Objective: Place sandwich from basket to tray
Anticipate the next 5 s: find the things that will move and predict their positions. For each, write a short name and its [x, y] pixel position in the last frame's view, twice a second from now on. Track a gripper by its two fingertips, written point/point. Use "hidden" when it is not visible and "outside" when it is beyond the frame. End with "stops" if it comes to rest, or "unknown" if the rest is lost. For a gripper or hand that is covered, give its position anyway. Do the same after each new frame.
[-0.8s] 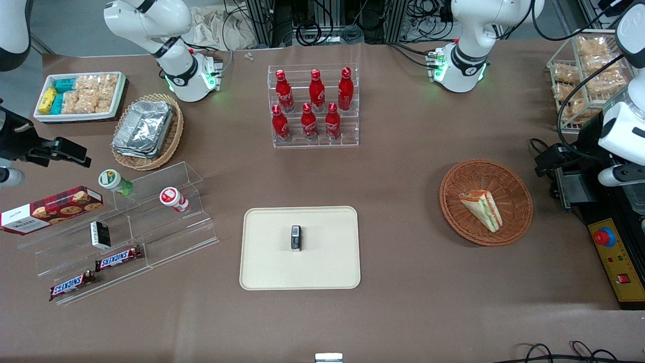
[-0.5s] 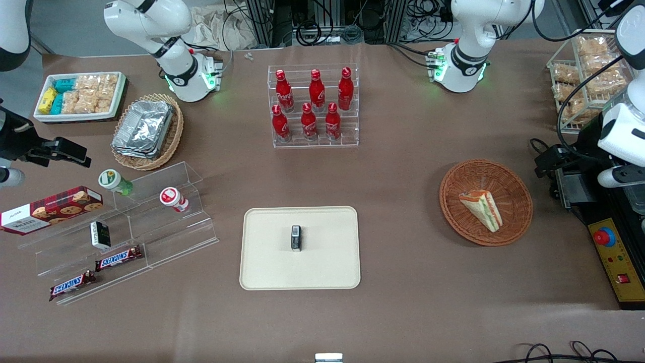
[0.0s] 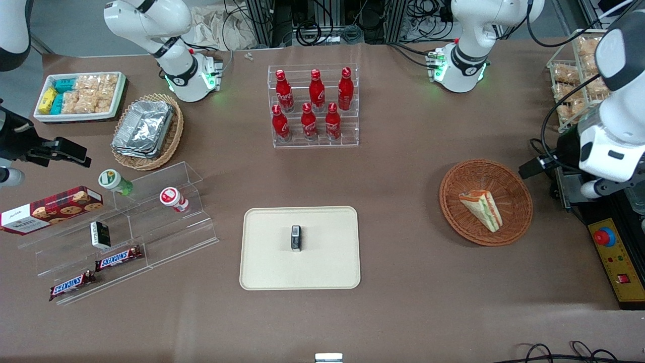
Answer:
wrapped triangular sandwich: [483, 209] [483, 209] [483, 209] [483, 209] [483, 209] [483, 209] [483, 209] [483, 209] [480, 208] [472, 203] [464, 197]
gripper: [523, 176]/[555, 163] [501, 198]/[523, 178] [484, 208]/[505, 188] [480, 211]/[499, 192] [477, 211]/[496, 192] [475, 211]/[494, 193] [473, 212]/[490, 193] [476, 207]/[483, 200] [479, 207]/[483, 204] [504, 195]/[508, 193] [531, 176]/[538, 175]

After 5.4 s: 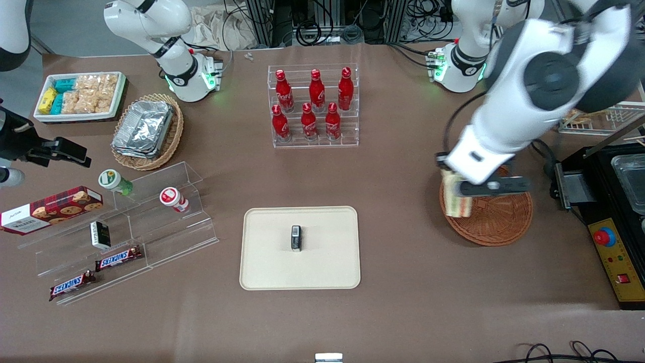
wrapped triangular sandwich: [458, 194] [353, 214] [340, 232] [339, 234] [339, 237] [340, 241] stops
gripper: [452, 172]/[459, 171] [349, 194]/[354, 193] [336, 216]/[340, 216] [335, 219]/[339, 219] [335, 222]/[339, 222] [337, 227]/[341, 228] [335, 234]/[348, 234] [327, 235]/[355, 235] [333, 239]/[363, 238] [384, 235]/[416, 230] [437, 198]/[473, 192]

